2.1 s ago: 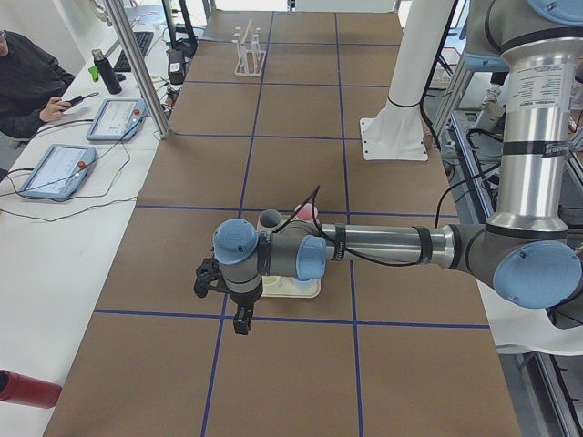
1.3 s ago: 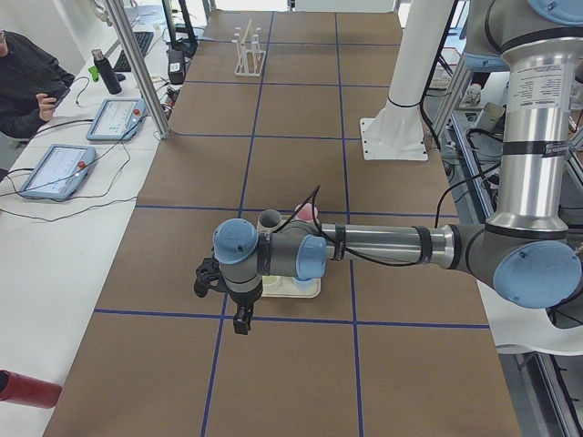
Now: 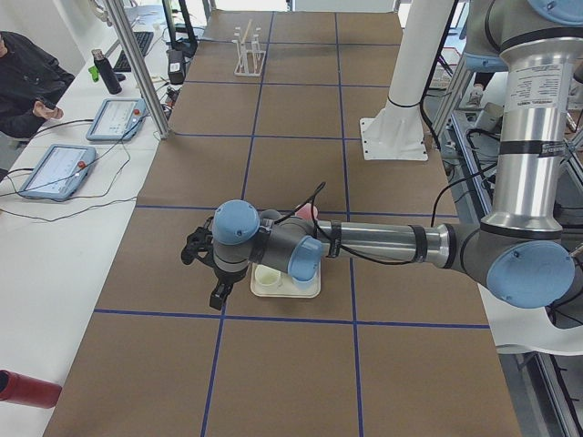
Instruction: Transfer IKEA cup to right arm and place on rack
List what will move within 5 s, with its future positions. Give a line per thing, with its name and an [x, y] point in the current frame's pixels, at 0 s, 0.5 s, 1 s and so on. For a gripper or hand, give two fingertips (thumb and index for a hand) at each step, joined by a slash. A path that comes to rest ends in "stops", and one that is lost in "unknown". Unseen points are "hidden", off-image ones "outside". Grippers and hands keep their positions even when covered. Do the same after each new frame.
cream plastic cup: [268, 277] [268, 277] [268, 277] [268, 277] [268, 277] [268, 277] [268, 277] [261, 273] [248, 267] [236, 261] [226, 234]
black corded handheld device: [47, 103] [47, 100] [47, 98] [51, 93] [56, 87] [63, 85] [75, 98] [80, 105] [79, 107] stops
hand on the right: [55, 107]/[62, 112] [48, 103]/[55, 109] [42, 99]/[49, 106] [43, 93]/[50, 99] [47, 85]/[54, 91] [53, 82]/[60, 88] [65, 95]/[73, 101] [69, 101]/[76, 106] [65, 100]/[71, 105] stops
hand on the left: [39, 102]/[52, 112] [38, 102]/[50, 112] [37, 102]/[47, 112] outside outside outside [64, 103]/[75, 112] [62, 102]/[72, 111] [57, 102]/[67, 110] [53, 101]/[62, 109] [51, 100]/[59, 108]
robot's left gripper: [221, 303]/[237, 273] [211, 281]/[228, 253] [215, 276]/[230, 249] [232, 292]/[246, 266] [247, 298]/[258, 271] [254, 292]/[264, 268] [258, 292]/[267, 272] [263, 290]/[268, 277] [264, 279]/[264, 278] [243, 269]/[243, 269] [199, 244]/[199, 244]
robot's right gripper: [288, 4]/outside outside [272, 12]/[268, 6] [267, 17]/[263, 11] [260, 18]/[258, 12] [257, 23]/[256, 18] [256, 27]/[255, 22] [255, 33]/[255, 27] [255, 33]/[255, 27] [255, 35]/[255, 29] [251, 46]/[252, 39]

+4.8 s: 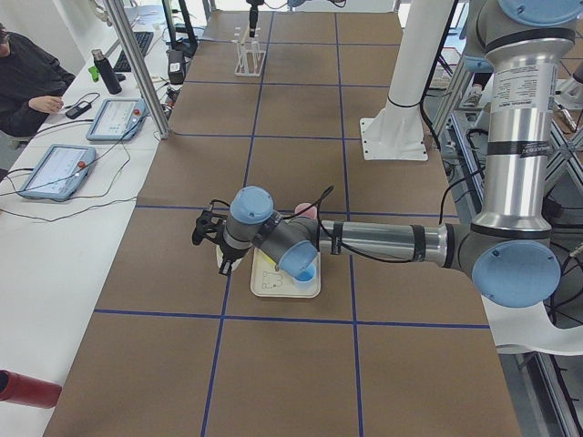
cream plastic cup: [229, 258] [224, 205] [222, 159] [228, 124] [234, 97] [240, 84] [242, 74] [245, 68] [246, 66] stops
hand on the right: [58, 98]/[64, 103] [63, 103]/[71, 108] [66, 107]/[75, 112] [66, 108]/[74, 114] [67, 108]/[74, 115] [70, 106]/[75, 115] [72, 107]/[77, 115] [72, 106]/[77, 114] [71, 104]/[76, 112] stops
robot's left gripper: [216, 260]/[216, 259] [193, 219]/[194, 218] [210, 164]/[210, 164] [233, 120]/[232, 120] [241, 109]/[241, 108] [245, 92]/[245, 92] [246, 80]/[246, 80] [251, 76]/[251, 76] [253, 73]/[253, 72] stops
robot's right gripper: [253, 42]/[253, 34] [247, 50]/[250, 42] [240, 55]/[246, 54] [238, 57]/[246, 63] [236, 55]/[244, 68] stops

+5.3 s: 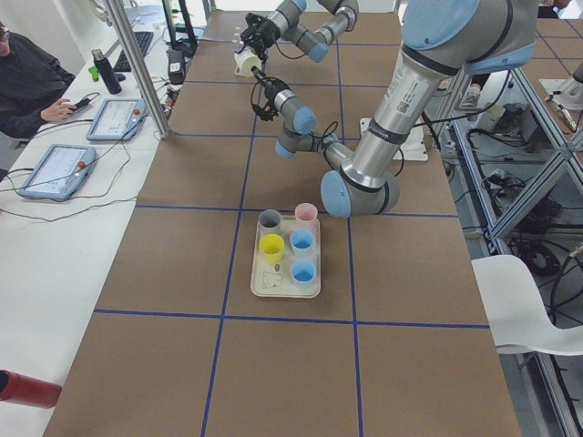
cream plastic cup: [248, 63] [246, 61] [245, 60] [243, 58] [239, 43] [233, 26] [242, 16] [252, 7] [258, 3] [258, 6] [258, 10]
robot's left gripper: [254, 69]/[254, 68] [255, 69]/[255, 68] [256, 70]/[254, 67] [262, 78]/[250, 66] [263, 78]/[251, 66] [263, 81]/[257, 63] [261, 85]/[258, 65] [254, 89]/[251, 67] stops
robot's right gripper: [237, 55]/[246, 72] [237, 55]/[246, 72] [237, 60]/[243, 72] [233, 55]/[239, 67] [220, 35]/[226, 46] [222, 22]/[226, 27] [232, 11]/[234, 10] [246, 1]/outside [252, 6]/outside [255, 14]/[255, 6] [255, 18]/[255, 11]

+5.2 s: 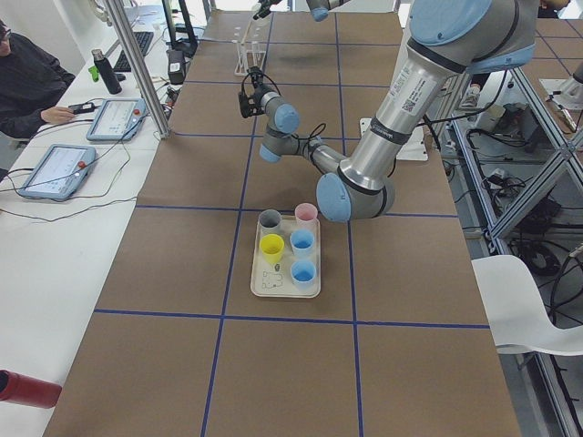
robot's left gripper: [252, 93]/[250, 71] [252, 94]/[250, 72] [252, 95]/[250, 73] [252, 96]/[250, 74] [253, 95]/[250, 73] [253, 96]/[250, 73] [253, 95]/[251, 73] [253, 96]/[251, 74] [254, 102]/[251, 80] [255, 107]/[252, 85] [256, 110]/[253, 88]

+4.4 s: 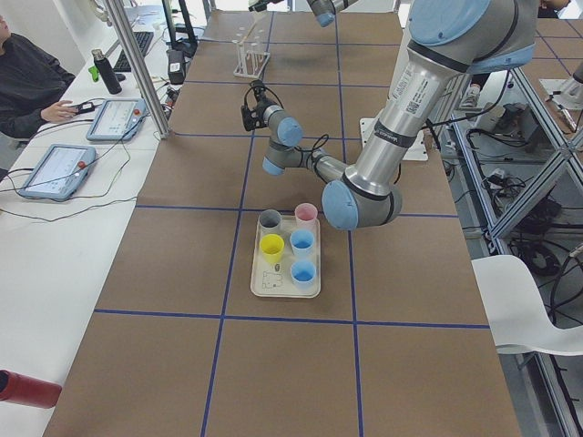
cream plastic cup: [255, 7] [256, 9] [257, 11] [259, 13] [258, 15] [257, 17] stops
robot's right gripper: [250, 10]/[252, 3] [252, 15]/[255, 7] [254, 20]/[256, 12] [254, 21]/[256, 12] [252, 23]/[255, 14] [252, 23]/[255, 15] [253, 26]/[255, 17] [253, 27]/[256, 18] [250, 28]/[253, 19] stops

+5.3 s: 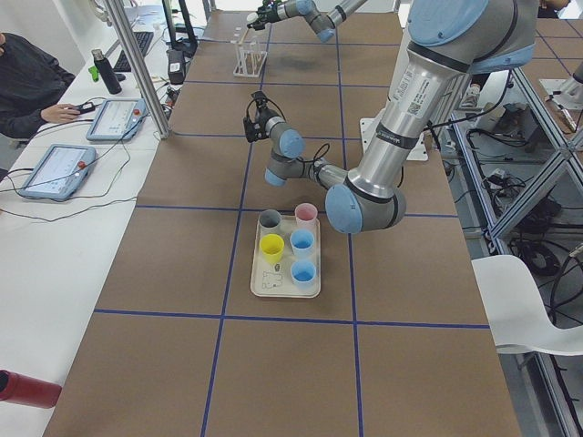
cream plastic cup: [253, 19] [255, 25] [256, 31] [258, 37] stops
robot's left gripper: [257, 116]/[254, 95] [257, 116]/[254, 95] [257, 116]/[255, 95] [259, 115]/[256, 93] [246, 120]/[244, 96] [222, 140]/[225, 111] [208, 181]/[216, 152] [190, 225]/[203, 199] [221, 263]/[235, 240] [246, 266]/[260, 243] [257, 265]/[270, 244]
robot's right gripper: [248, 27]/[251, 18] [249, 27]/[251, 18] [249, 27]/[251, 14] [248, 19]/[249, 8] [248, 9]/[250, 0] [252, 2]/outside [253, 1]/[256, 3] [252, 3]/[257, 8] [254, 7]/[258, 12] stops

